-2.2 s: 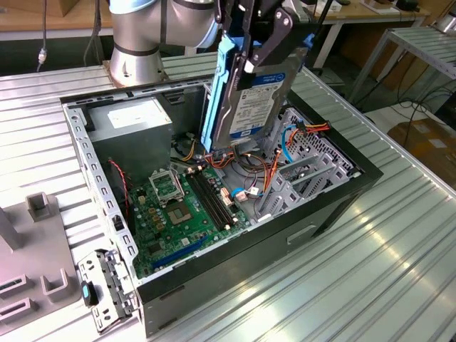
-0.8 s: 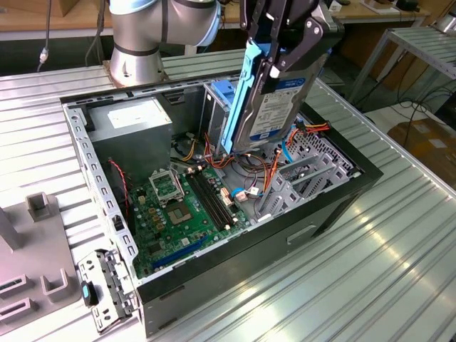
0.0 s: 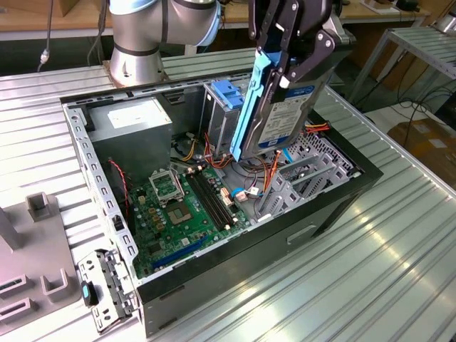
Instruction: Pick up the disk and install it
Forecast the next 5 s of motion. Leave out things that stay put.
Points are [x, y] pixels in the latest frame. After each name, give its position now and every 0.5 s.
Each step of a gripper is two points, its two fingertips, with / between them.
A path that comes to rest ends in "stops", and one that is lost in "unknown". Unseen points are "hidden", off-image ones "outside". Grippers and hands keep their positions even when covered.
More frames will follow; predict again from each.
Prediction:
hard disk in blue caddy: [283, 98] [287, 100] [291, 102] [296, 107] [303, 111] [310, 112] [319, 112] [325, 113] [328, 116] [330, 119] [330, 121]
gripper: [264, 85]/[277, 99] [268, 86]/[281, 101] [274, 89]/[287, 103] [280, 95]/[293, 109] [286, 98]/[299, 113] [294, 98]/[307, 112] [304, 98]/[317, 111] [311, 98]/[323, 111] [314, 102]/[327, 115] [316, 105]/[328, 118] [316, 109]/[329, 122]

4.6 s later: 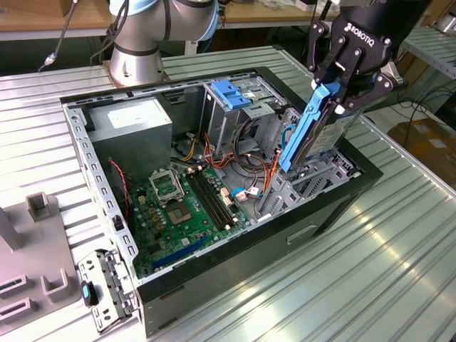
hard disk in blue caddy: [330, 120] [330, 122] [330, 124] [331, 125] [332, 126] [332, 126] [331, 127] [330, 127] [330, 128] [329, 130] [328, 132]
gripper: [316, 106]/[329, 119] [317, 109]/[329, 122] [316, 111]/[328, 124] [317, 113]/[330, 125] [318, 113]/[330, 126] [316, 113]/[329, 125] [315, 113]/[328, 125] [315, 114]/[327, 127] [314, 117]/[327, 129] stops

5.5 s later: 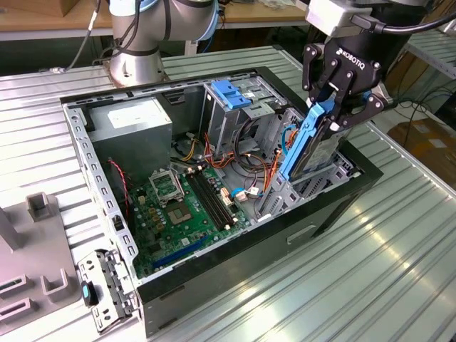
hard disk in blue caddy: [327, 134] [319, 148] [310, 161] [302, 175] [295, 185] stops
gripper: [312, 123]/[324, 135] [311, 124]/[323, 137] [311, 124]/[323, 137] [310, 122]/[325, 138] [310, 122]/[325, 138] [313, 127]/[322, 136] [319, 136]/[320, 137] [320, 140]/[320, 140] stops

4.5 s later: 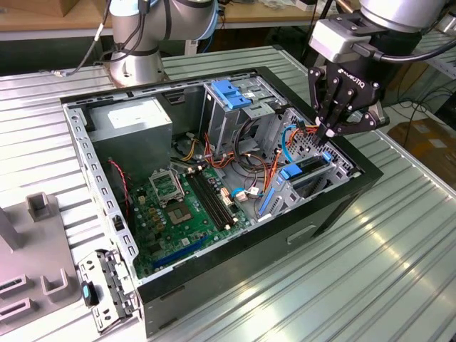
gripper: [320, 140]/[320, 140] [321, 140]/[321, 140] [333, 137]/[333, 137] [340, 136]/[341, 137] [341, 137]/[341, 137] [340, 134]/[340, 134] [338, 128]/[338, 129] [337, 125]/[337, 125] stops

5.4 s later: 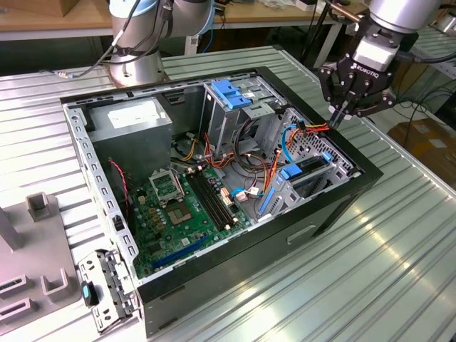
gripper: [333, 123]/[334, 123] [332, 123]/[335, 124] [330, 121]/[338, 124] [328, 120]/[340, 125] [328, 120]/[340, 124] [327, 119]/[339, 123] [326, 119]/[338, 122] [325, 119]/[337, 122] [325, 120]/[336, 122] stops

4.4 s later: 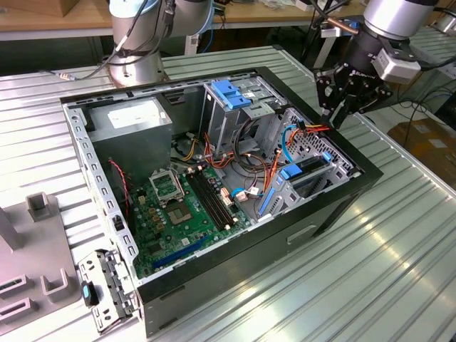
gripper: [324, 122]/[335, 124] [324, 123]/[335, 124] [328, 122]/[332, 123] [330, 120]/[333, 121] [329, 121]/[332, 122] [327, 123]/[330, 123] [325, 124]/[328, 124] [325, 124]/[328, 125] [322, 125]/[326, 126] stops

